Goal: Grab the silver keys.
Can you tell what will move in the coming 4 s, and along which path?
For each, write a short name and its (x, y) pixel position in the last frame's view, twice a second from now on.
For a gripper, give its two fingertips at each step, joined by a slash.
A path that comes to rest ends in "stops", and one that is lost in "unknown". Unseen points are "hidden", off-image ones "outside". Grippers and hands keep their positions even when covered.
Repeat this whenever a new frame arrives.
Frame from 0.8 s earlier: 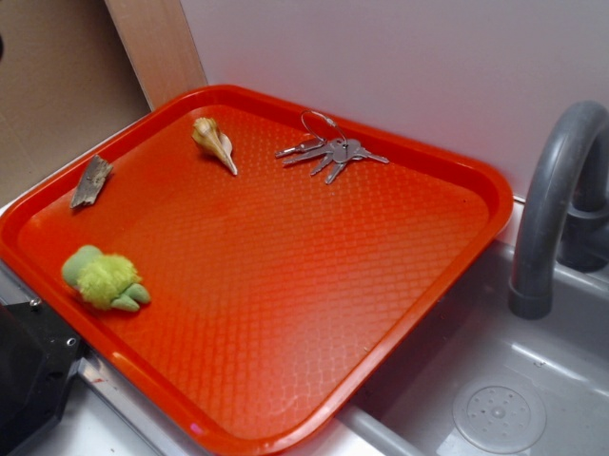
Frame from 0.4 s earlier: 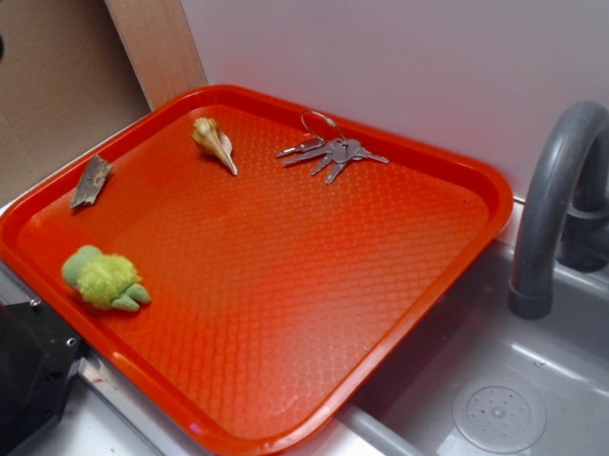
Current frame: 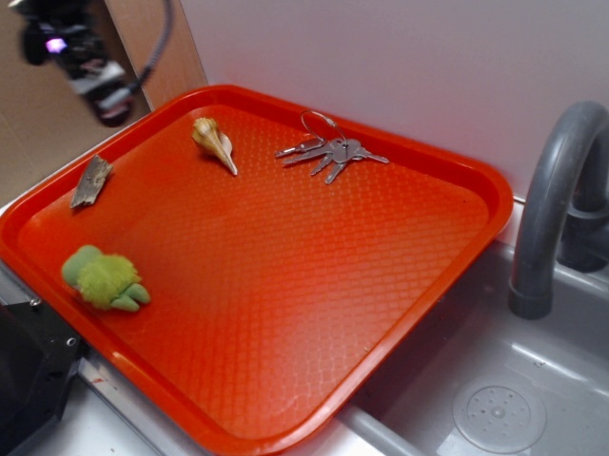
silver keys on a ring: (332, 150) (332, 150) (332, 150) (332, 150) (332, 150) (308, 149) (230, 96) (180, 64) (150, 46)
robot's right gripper: (101, 66)/(137, 105) (249, 62)/(256, 108) (293, 64)/(283, 116) (312, 90)/(301, 138) (320, 110)/(314, 137) (320, 123)/(317, 137) (215, 48)/(220, 59) outside outside/(132, 1)

